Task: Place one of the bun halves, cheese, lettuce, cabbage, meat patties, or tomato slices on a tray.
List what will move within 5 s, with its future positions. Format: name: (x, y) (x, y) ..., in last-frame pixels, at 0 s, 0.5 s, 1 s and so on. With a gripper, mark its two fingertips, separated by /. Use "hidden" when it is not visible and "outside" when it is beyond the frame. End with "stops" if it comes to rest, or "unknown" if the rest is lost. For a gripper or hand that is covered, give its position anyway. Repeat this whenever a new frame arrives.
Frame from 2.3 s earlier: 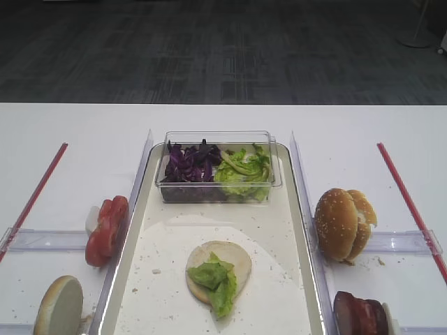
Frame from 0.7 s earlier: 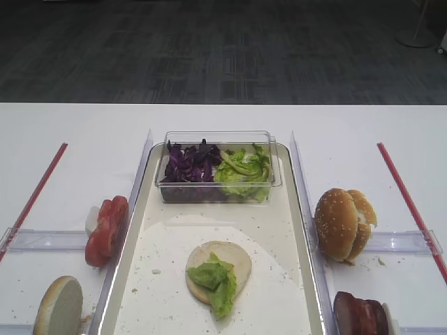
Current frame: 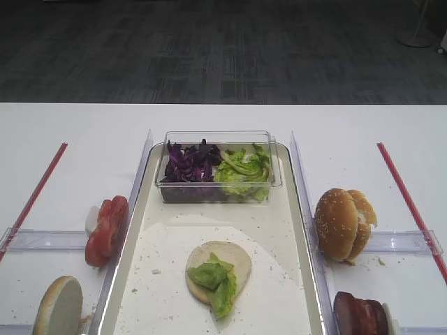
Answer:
robot's left gripper: outside outside/(14, 189) outside/(31, 217) (12, 210)/(46, 206) (65, 184)/(99, 186) (103, 202)/(137, 206) (104, 206)/(137, 211) (107, 219)/(135, 223) (111, 223)/(137, 226) (116, 222)/(133, 224) (110, 220)/(121, 222)

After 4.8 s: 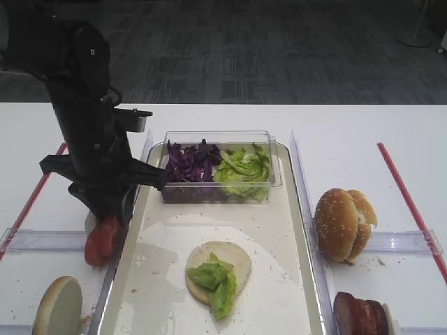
red tomato slice: (113, 225) (113, 225) (113, 219) (117, 201) (135, 181) (161, 173) (189, 163) (217, 153) (223, 178) (223, 218) (221, 238)
robot's left gripper: (109, 220)/(125, 222) (112, 220)/(118, 221) (111, 219)/(113, 219) (119, 189)/(121, 190) (123, 178)/(125, 178) (156, 170)/(157, 170) (198, 155)/(199, 155) (213, 149)/(215, 148) (220, 165)/(222, 165) (222, 229)/(224, 229) (215, 232)/(216, 231)

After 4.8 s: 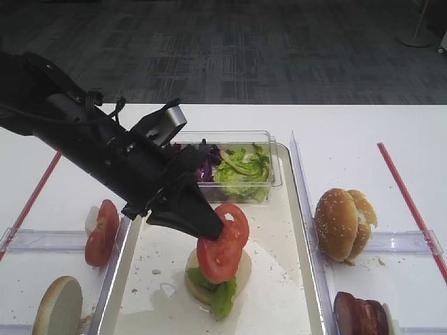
red tomato slice: (223, 243) (219, 233) (221, 253) (221, 266) (217, 262) (218, 261) (219, 259) (224, 263) (226, 264) (225, 265) (223, 268)
robot's left gripper: (220, 239)/(221, 238) (216, 228)/(217, 227) (219, 244)/(220, 243) (219, 263)/(220, 262) (214, 258)/(216, 257) (215, 257)/(216, 256) (217, 255)/(218, 254) (220, 260)/(221, 259) (220, 262)/(221, 261) (219, 262)/(221, 260) (213, 269)/(228, 254)

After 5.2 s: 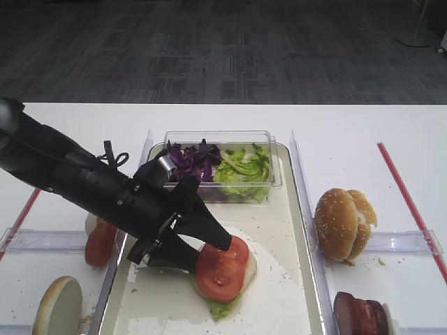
robot's left gripper: (212, 270)/(229, 252) (212, 269)/(232, 248) (206, 256)/(228, 236) (207, 230)/(229, 212) (207, 220)/(229, 204) (156, 160)/(182, 152) (73, 140)/(102, 133) outside/(21, 151) outside/(12, 151) outside/(1, 123) outside

